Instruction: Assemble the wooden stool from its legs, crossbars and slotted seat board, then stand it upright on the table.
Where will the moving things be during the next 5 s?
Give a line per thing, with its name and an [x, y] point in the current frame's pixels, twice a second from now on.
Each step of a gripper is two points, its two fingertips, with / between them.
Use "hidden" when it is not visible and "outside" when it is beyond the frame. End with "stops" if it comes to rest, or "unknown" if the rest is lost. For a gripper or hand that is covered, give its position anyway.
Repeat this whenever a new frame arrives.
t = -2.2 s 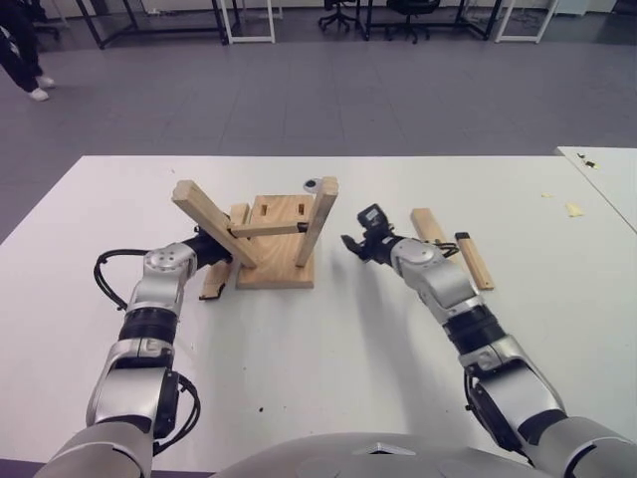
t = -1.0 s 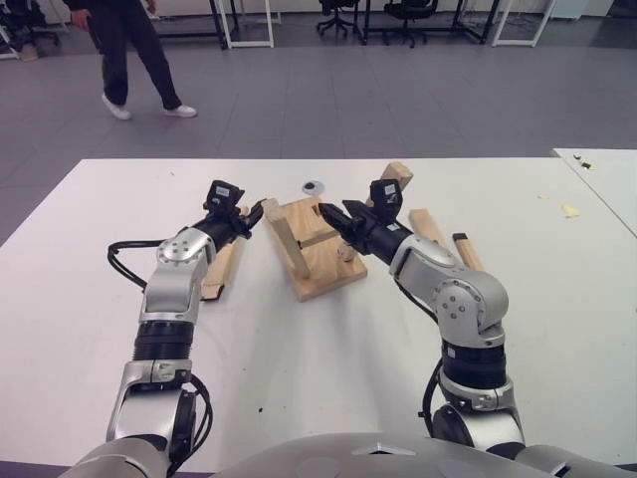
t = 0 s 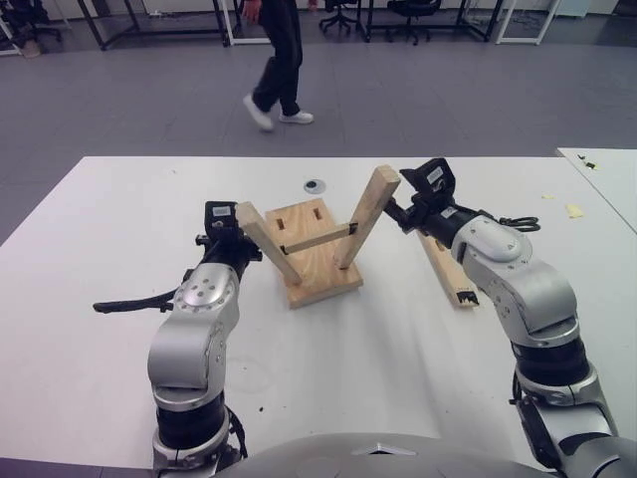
wooden stool seat with two attached legs: [315, 243] [331, 241] [314, 319] [320, 295] [329, 278] [339, 262] stops
short wooden crossbar with black tip: hidden [474, 261] [474, 261] [474, 261] [474, 261] [474, 261] [472, 261] [511, 172] [424, 118] [336, 63] [179, 189]
left gripper: [218, 217]/[252, 218] [251, 200]/[280, 206] [197, 219]/[222, 234] [253, 288]/[271, 316] [268, 274]/[286, 298] [283, 260]/[301, 281] [265, 248]/[283, 265] [284, 151]/[309, 166] [302, 82]/[323, 88] [320, 12]/[338, 9] [157, 166]/[172, 166]
right gripper: [380, 199]/[400, 170] [400, 216]/[419, 183] [379, 237]/[395, 205] [420, 355]/[418, 320] [405, 317]/[411, 287] [390, 279]/[404, 255] [464, 269]/[489, 265] [505, 189]/[524, 183] [424, 155]/[446, 137] [344, 122]/[369, 91] [470, 155]/[508, 144]

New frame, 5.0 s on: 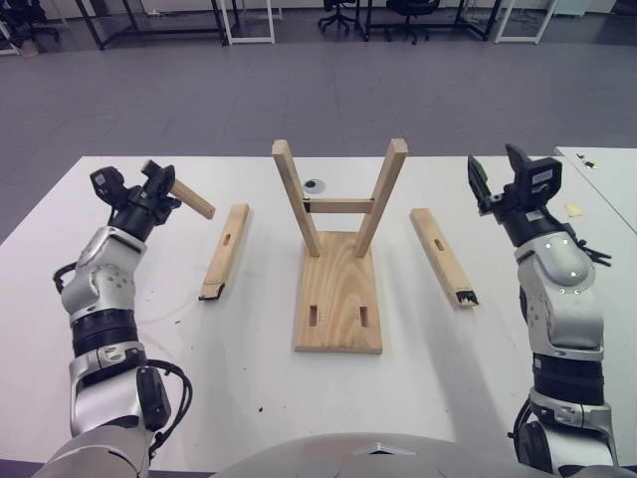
slotted wooden leg: [225, 252] [225, 252] [218, 253] [217, 254] [219, 253] [216, 237] [215, 178] [288, 166] [362, 154] [422, 226] [436, 274]
short wooden crossbar with black tip: [179, 189] [196, 219] [200, 217] [208, 219] [207, 220] [203, 208] [190, 151] [260, 135] [330, 118] [391, 202] [393, 264]
left gripper: [157, 166]/[172, 166] [176, 198]/[189, 197] [187, 197]/[199, 197] [202, 208]/[214, 211] [200, 249]/[220, 252] [197, 248]/[220, 256] [188, 199]/[211, 207] [235, 186]/[258, 204] [281, 172]/[305, 202] [280, 228]/[307, 264] [256, 282]/[282, 309]
right gripper: [470, 155]/[508, 144] [456, 182]/[489, 172] [450, 188]/[482, 176] [443, 190]/[475, 177] [442, 192]/[473, 178] [445, 185]/[476, 173] [477, 142]/[509, 140] [466, 123]/[493, 124] [455, 103]/[476, 107] [454, 182]/[471, 189] [451, 235]/[467, 240]

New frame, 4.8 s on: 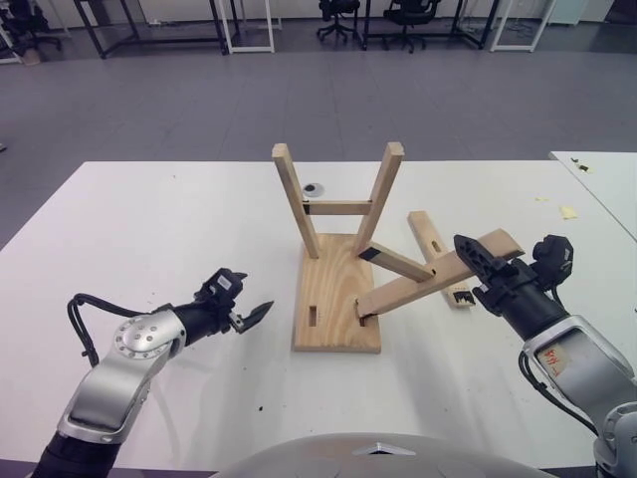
wooden stool seat with two attached legs: [337, 262] [337, 262] [349, 245] [347, 237] [345, 234] stops
slotted wooden leg: [438, 275] [434, 274] [431, 247] [428, 235] [428, 230] [431, 231] [433, 231] [422, 229] [409, 228] stops
slotted wooden leg: [442, 256] [442, 256] [442, 256] [442, 256] [442, 256] [442, 256] [442, 256] [442, 256] [442, 256] [442, 256] [440, 241]
short wooden crossbar with black tip: [396, 263] [387, 266] [378, 254] [378, 242] [380, 237] [382, 236] [385, 234] [373, 237] [361, 240] stops
left gripper: [247, 275]/[274, 302] [271, 294]/[296, 319] [297, 290]/[323, 314] [309, 281]/[336, 301] [313, 276]/[341, 295] [311, 274]/[340, 294] [311, 273]/[341, 293] [315, 273]/[345, 293] [312, 271]/[343, 291] [290, 264]/[320, 281] [278, 241]/[308, 256]
right gripper: [455, 236]/[471, 241] [445, 234]/[461, 238] [431, 207]/[449, 209] [427, 197]/[445, 198] [428, 193]/[446, 194] [431, 192]/[449, 193] [435, 190]/[452, 192] [420, 191]/[439, 191] [417, 180]/[437, 179] [480, 115]/[500, 117] [522, 65]/[542, 67]

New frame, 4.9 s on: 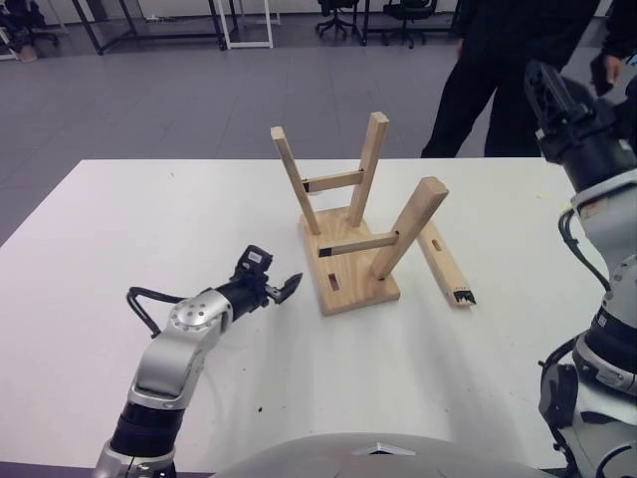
wooden stool seat with two attached legs: [343, 230] [343, 230] [343, 230] [343, 230] [343, 230] [343, 230] [343, 230] [333, 231] stops
slotted wooden leg: [408, 228] [408, 228] [408, 228] [408, 228] [408, 228] [408, 228] [408, 228] [387, 235] stops
slotted wooden leg: [442, 256] [431, 181] [419, 106] [400, 52] [370, 70] [329, 78] [276, 181] [254, 240] [262, 240] [276, 236] [287, 234]
short wooden crossbar with black tip: [358, 244] [358, 244] [358, 244] [358, 244] [358, 244] [358, 244] [358, 244] [334, 246] [327, 247] [327, 246] [333, 243]
left gripper: [272, 258]/[303, 274] [305, 175]/[330, 186] [338, 91]/[358, 97] [359, 19]/[375, 20] [335, 0]/[352, 0] [288, 10]/[304, 10] [250, 133]/[265, 132] [221, 206]/[233, 201] [235, 206]/[250, 202] [258, 202]/[274, 198] [271, 202]/[287, 197]
right gripper: [530, 63]/[549, 67] [486, 76]/[513, 69] [442, 88]/[476, 72] [400, 106]/[440, 80] [380, 128]/[416, 99] [413, 132]/[453, 103] [431, 228]/[463, 205] [378, 286]/[399, 259] [364, 287]/[384, 257] [376, 218]/[407, 188] [367, 152]/[403, 123]

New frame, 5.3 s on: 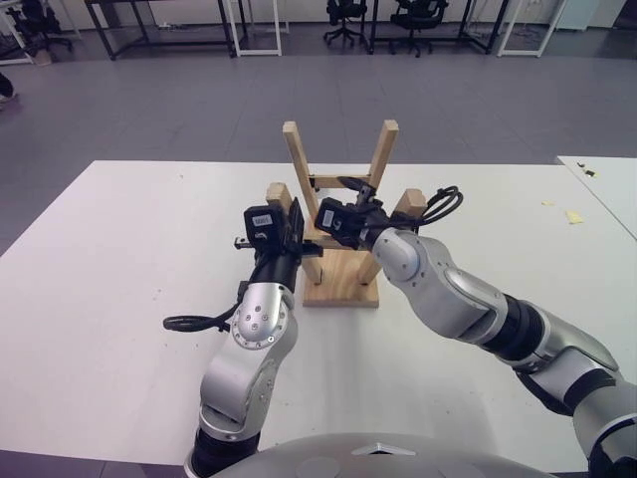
wooden stool seat with two attached legs: [340, 229] [340, 226] [340, 228] [327, 243] [332, 263] [353, 272] [365, 282] [364, 290] [362, 301] [359, 302] [364, 259]
slotted wooden leg: [392, 235] [396, 232] [396, 232] [339, 271] [287, 291] [277, 274] [284, 282] [292, 247] [295, 243] [295, 242] [302, 185]
slotted wooden leg: [295, 233] [295, 232] [295, 232] [252, 229] [241, 224] [279, 208] [294, 213] [296, 260] [297, 277] [297, 276] [298, 243]
short wooden crossbar with black tip: [340, 242] [343, 241] [343, 241] [296, 256] [266, 259] [284, 240] [294, 245] [308, 254] [309, 261] [308, 260] hidden
left gripper: [280, 202]/[297, 197] [201, 0]/[267, 0] [271, 108]/[312, 131] [134, 114]/[180, 122] [201, 246]/[229, 265] [228, 267]/[255, 285] [248, 291]/[274, 311] [237, 281]/[263, 307] [247, 294]/[259, 332] [267, 299]/[279, 327] [267, 236]/[273, 256]
right gripper: [318, 206]/[337, 178] [361, 39]/[411, 5] [378, 150]/[409, 136] [333, 239]/[349, 199] [430, 213]/[460, 190] [418, 275]/[444, 253] [419, 314]/[440, 290] [439, 311]/[456, 274] [418, 341]/[430, 300] [406, 338]/[416, 314] [445, 294]/[455, 273]

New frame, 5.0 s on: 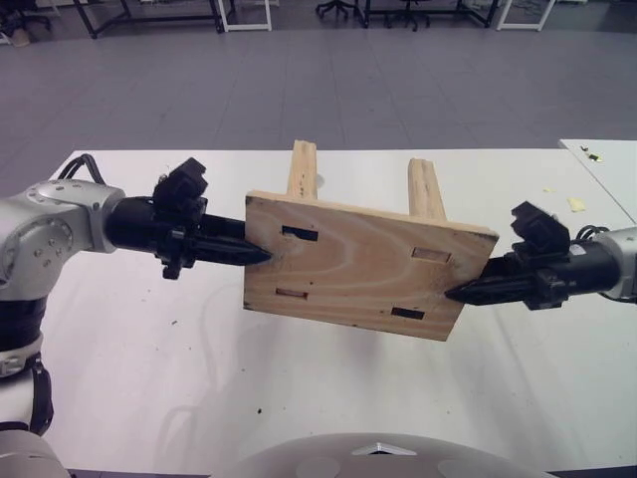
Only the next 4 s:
wooden stool seat with two attached legs: [364, 259] [353, 186] [316, 230] [208, 212] [168, 208] [154, 204] [179, 201] [204, 199] [219, 197]
slotted wooden leg: [302, 185] [282, 189] [252, 232] [165, 226] [124, 235] [112, 236] [142, 222] [173, 209] [191, 201]
slotted wooden leg: [298, 243] [282, 261] [247, 306] [154, 290] [129, 295] [120, 292] [135, 278] [150, 264] [159, 256]
short wooden crossbar with black tip: hidden hidden hidden [174, 258] hidden hidden hidden hidden [181, 239]
left gripper: [267, 236]/[273, 256] [247, 180]/[251, 164] [242, 217]/[250, 201] [135, 219]/[142, 201] [98, 224]/[99, 206] [84, 227]/[86, 212] [106, 226]/[117, 219] [128, 225]/[148, 226] [141, 225]/[167, 230]
right gripper: [445, 294]/[455, 273] [448, 165]/[455, 180] [446, 202]/[449, 216] [494, 226]/[498, 225] [483, 224]/[487, 222] [473, 224]/[476, 222] [462, 227]/[466, 225] [452, 231]/[455, 229] [446, 233]/[449, 231]

